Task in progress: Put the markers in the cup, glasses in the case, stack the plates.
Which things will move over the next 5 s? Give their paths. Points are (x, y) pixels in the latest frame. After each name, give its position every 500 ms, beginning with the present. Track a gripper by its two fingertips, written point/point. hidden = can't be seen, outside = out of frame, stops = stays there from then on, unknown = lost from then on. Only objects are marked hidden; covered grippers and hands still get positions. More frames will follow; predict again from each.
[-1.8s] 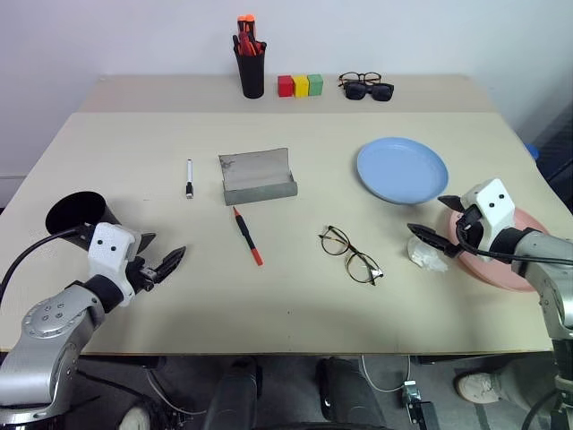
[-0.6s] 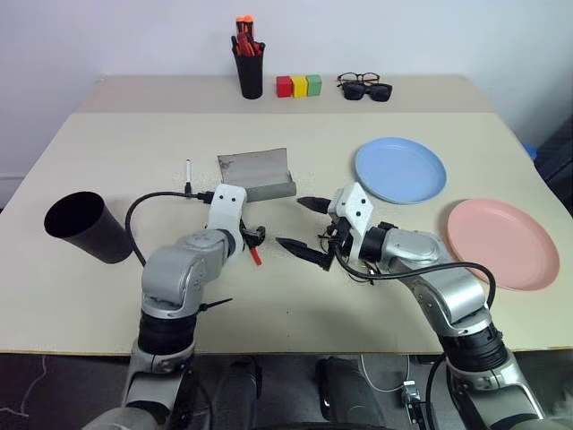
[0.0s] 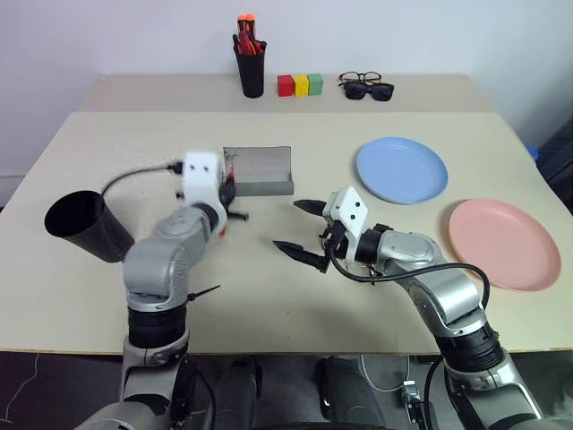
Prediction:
red and black marker: (227, 201) (47, 129) (86, 213) (74, 219) (76, 217) (72, 219) hidden hidden (84, 215) stops
white marker with black cap: hidden (189, 178) (189, 178) (181, 181) hidden (107, 47) (40, 143) hidden hidden hidden hidden
gray glasses case: (257, 171) (257, 171) (257, 171) (250, 172) (250, 172) (250, 172) (250, 172) (250, 172) (250, 172) (253, 189) (256, 205)
left gripper: (227, 181)/(234, 183) (33, 101)/(43, 101) (23, 172)/(70, 166) (125, 156)/(177, 154) (174, 183)/(187, 183) (107, 64)/(118, 64) (39, 159)/(53, 155) (25, 191)/(70, 182) (187, 145)/(223, 163) (216, 180)/(238, 195) (245, 214)/(253, 227)
right gripper: (272, 241)/(293, 202) (249, 210)/(273, 172) (236, 219)/(259, 177) (240, 215)/(263, 176) (244, 213)/(269, 177) (244, 211)/(269, 175) (237, 215)/(261, 176) (236, 215)/(259, 176) (240, 211)/(263, 173) (279, 222)/(301, 185) (318, 233)/(339, 197)

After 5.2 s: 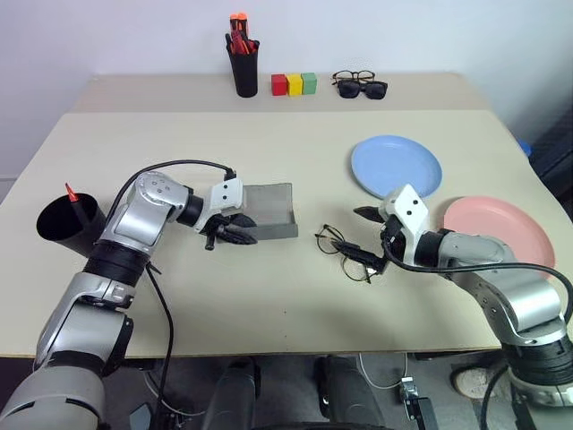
gray glasses case: (256, 212) (256, 212) (256, 212) (253, 208) (250, 204) (252, 207) (256, 213) (257, 216) (258, 217) (255, 228) (252, 251)
round-framed eyeglasses: (346, 254) (346, 252) (336, 246) (298, 232) (259, 219) (251, 211) (253, 217) (258, 219) (259, 220) (257, 228) hidden
left gripper: (257, 225)/(258, 242) (247, 244)/(254, 263) (238, 257)/(250, 275) (226, 261)/(240, 277) (214, 264)/(231, 279) (215, 257)/(232, 272) (219, 248)/(236, 264) (222, 220)/(239, 233) (234, 196)/(247, 202) (246, 194)/(252, 199) (247, 221)/(251, 226)
right gripper: (331, 242)/(353, 210) (337, 248)/(349, 230) (333, 243)/(335, 238) (295, 231)/(298, 225) (257, 218)/(260, 213) (250, 210)/(251, 200) (254, 219)/(252, 203) (268, 225)/(271, 192) (303, 233)/(317, 200) (328, 224)/(348, 194) (352, 202)/(368, 187)

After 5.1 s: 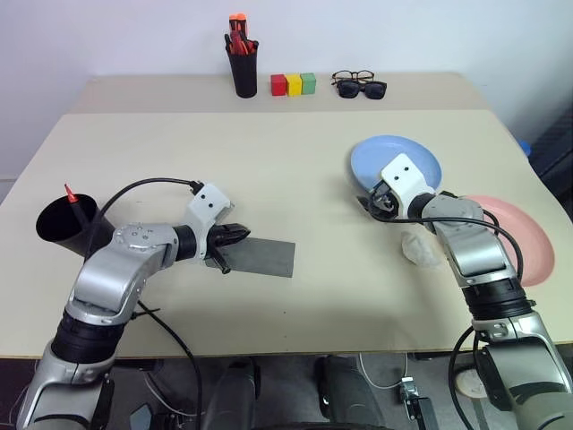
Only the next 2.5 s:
blue plate: (394, 168) (405, 164) (439, 184) (478, 214) (508, 239) (503, 243)
crumpled white tissue: (421, 249) (421, 249) (424, 248) (428, 246) (437, 245) (467, 245)
left gripper: (246, 228)/(251, 232) (263, 224)/(267, 228) (275, 226)/(279, 229) (281, 228)/(285, 231) (277, 230)/(280, 233) (233, 234)/(237, 237)
right gripper: (357, 197)/(372, 185) (377, 194)/(383, 183) (394, 213)/(405, 198) (411, 239)/(429, 219) (426, 252)/(451, 229) (436, 211)/(465, 193)

